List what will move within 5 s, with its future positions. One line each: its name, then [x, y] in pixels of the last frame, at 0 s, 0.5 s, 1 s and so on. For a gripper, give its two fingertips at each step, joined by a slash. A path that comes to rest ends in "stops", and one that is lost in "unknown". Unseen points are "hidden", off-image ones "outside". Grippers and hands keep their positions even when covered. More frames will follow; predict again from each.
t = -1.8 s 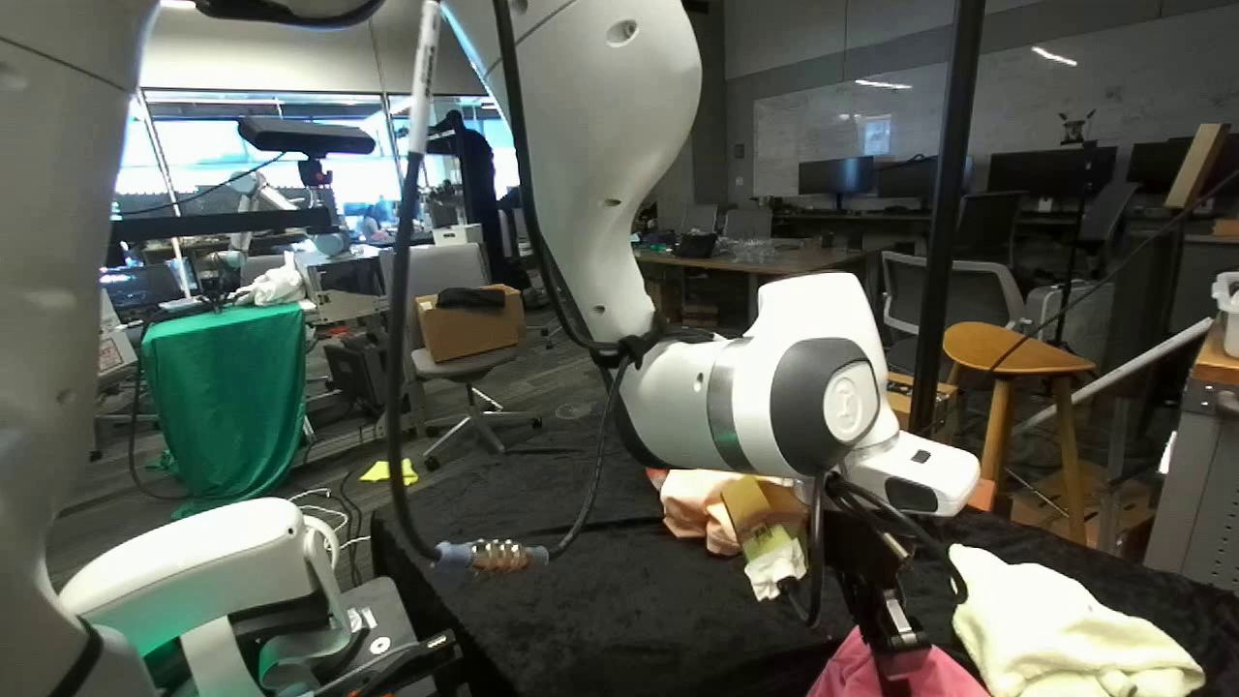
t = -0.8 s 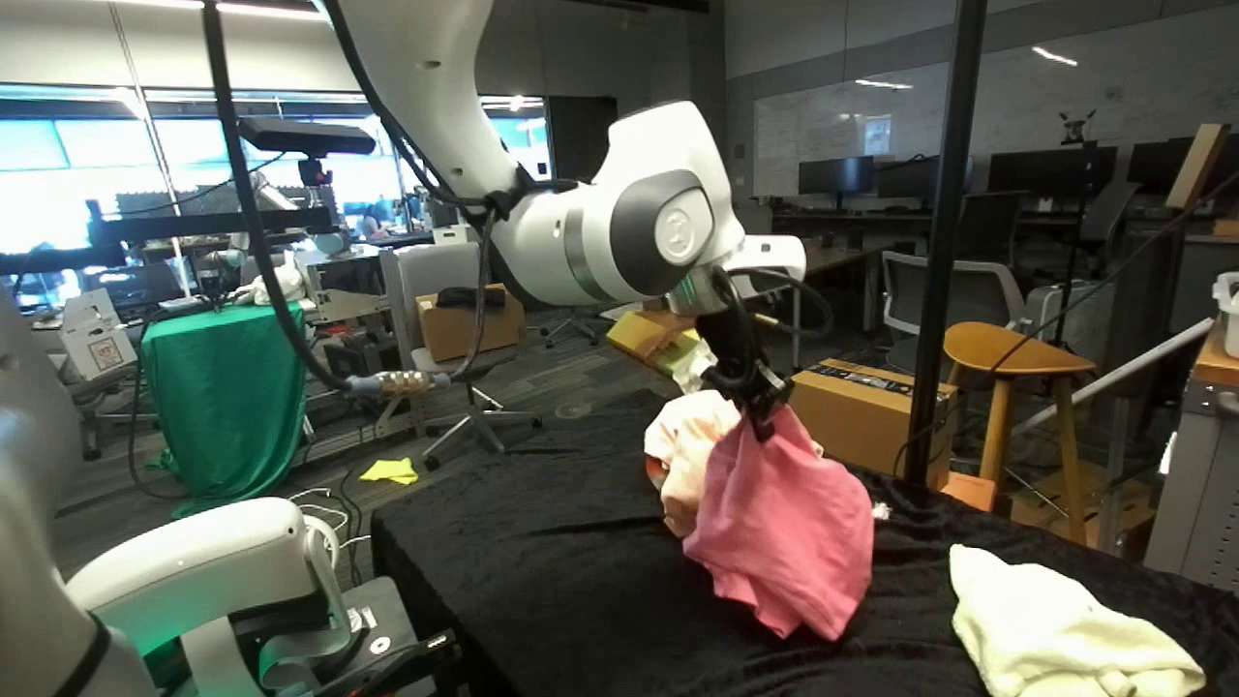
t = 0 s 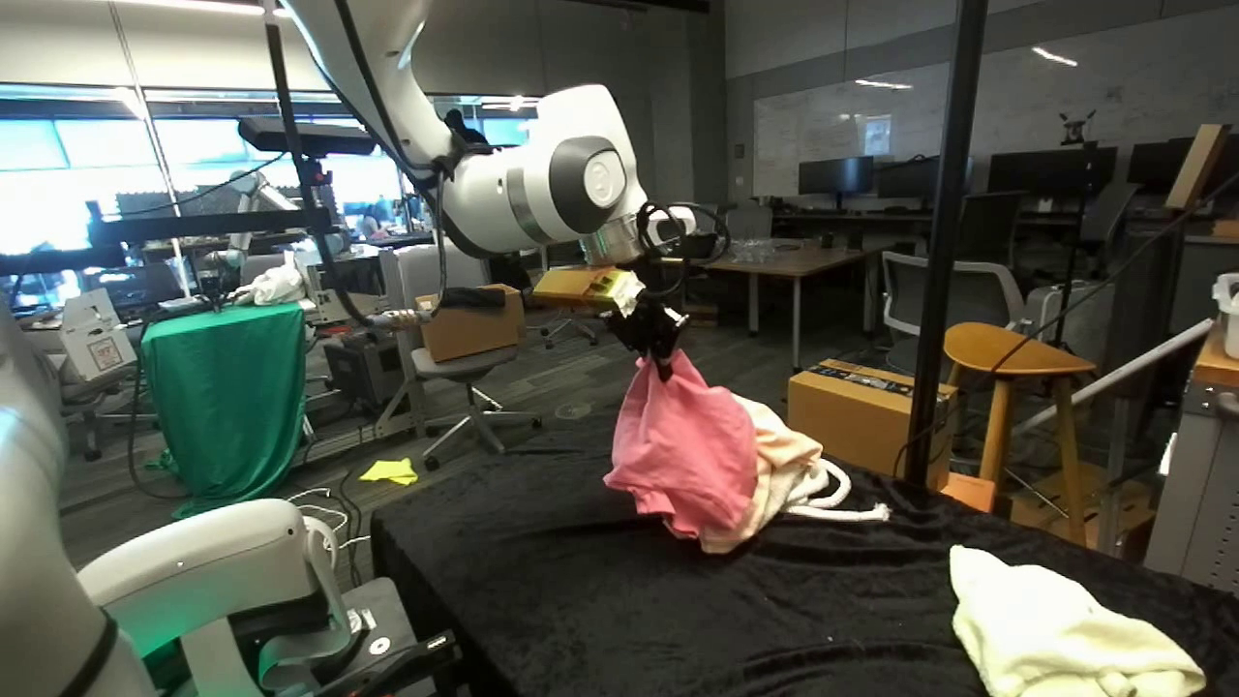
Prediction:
pink cloth: [683, 453] [691, 462] [692, 464] [693, 465] [684, 486] [669, 493] [659, 495] stops
gripper: [667, 375]/[663, 374] [688, 384]/[683, 383] [720, 384]/[685, 375] [747, 379]/[697, 366] [781, 347]/[729, 332] [801, 338]/[750, 320] [831, 378]/[778, 348] [891, 439]/[828, 395] [913, 488]/[844, 437] [952, 524]/[879, 470] [1017, 582]/[936, 517]

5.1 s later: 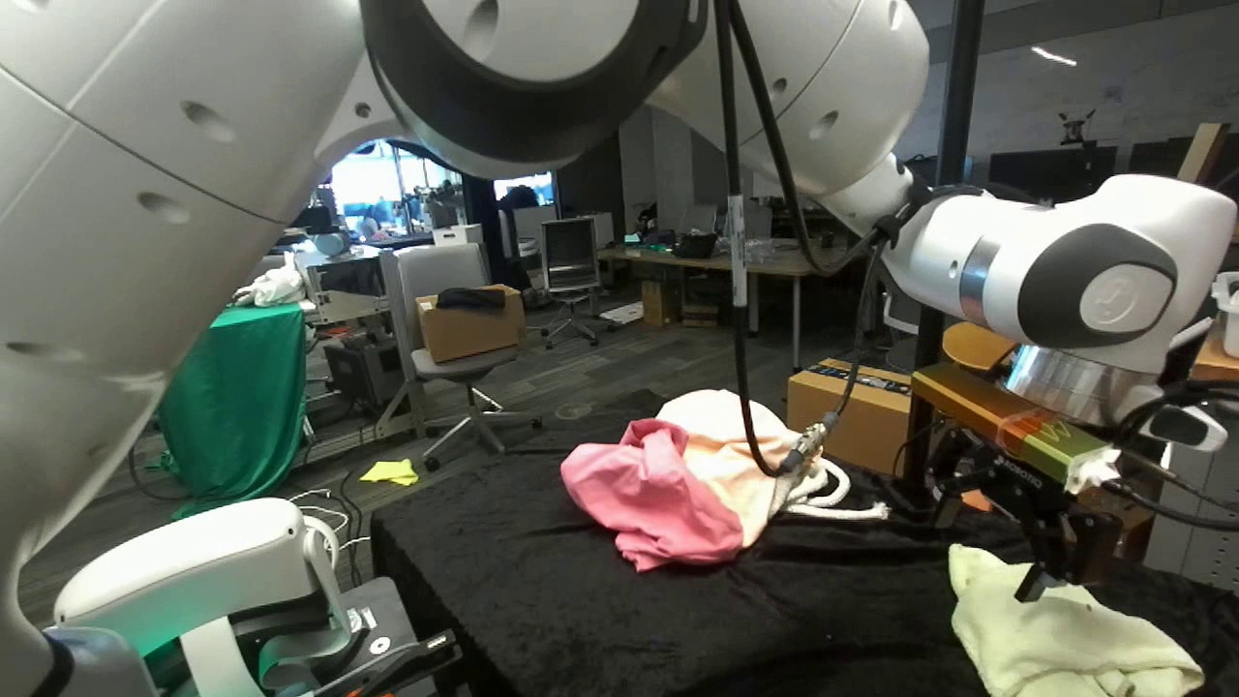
pale yellow towel: [1059, 633] [1059, 633] [1059, 633] [1059, 634] [1059, 636] [1052, 628] [1018, 586] [983, 543] [919, 492] [775, 421] [709, 389]
gripper: [1028, 600]/[945, 531] [1054, 676]/[967, 591] outside/[960, 610] [1047, 667]/[965, 587] [1055, 668]/[974, 591] [1032, 654]/[990, 614] [1033, 619]/[1005, 593] [1017, 540]/[1005, 533] [890, 478]/[879, 472] [753, 408]/[744, 405] [689, 375]/[680, 373]

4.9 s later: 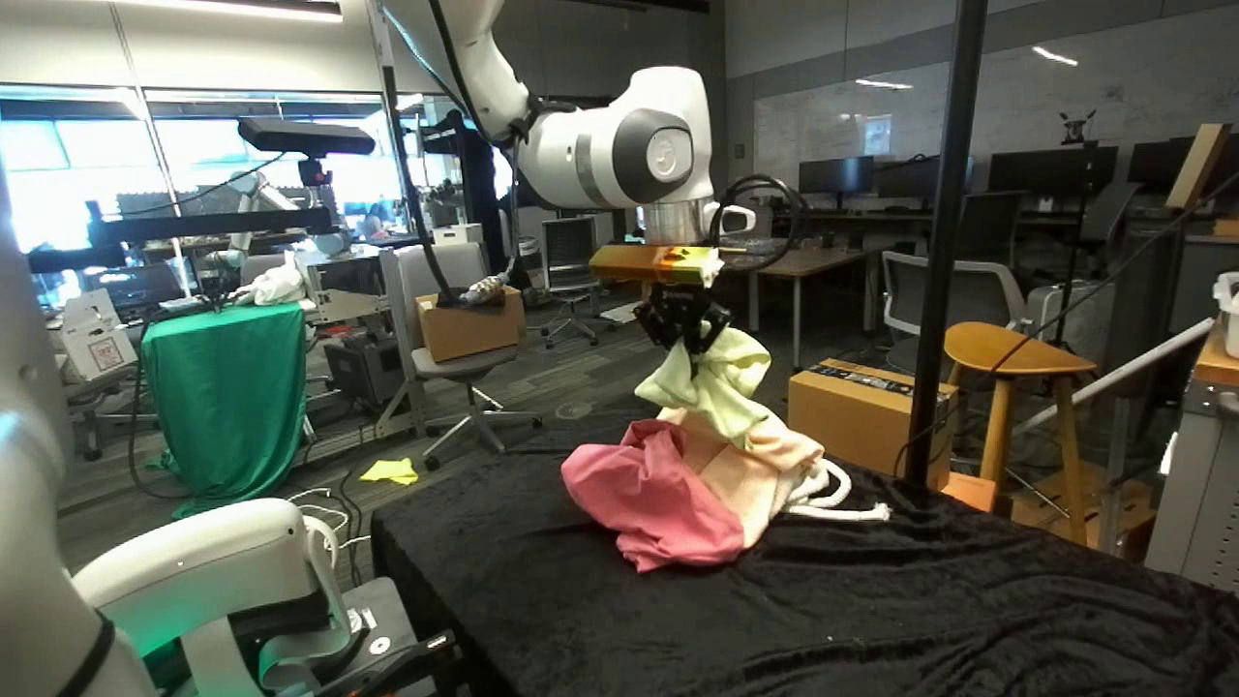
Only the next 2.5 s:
pale yellow towel: [709, 381] [714, 438] stops
gripper: [693, 376]/[684, 374] [694, 376]/[663, 372] [703, 368]/[645, 362] [637, 311]/[578, 304] [568, 272]/[510, 268] [553, 285]/[496, 281]

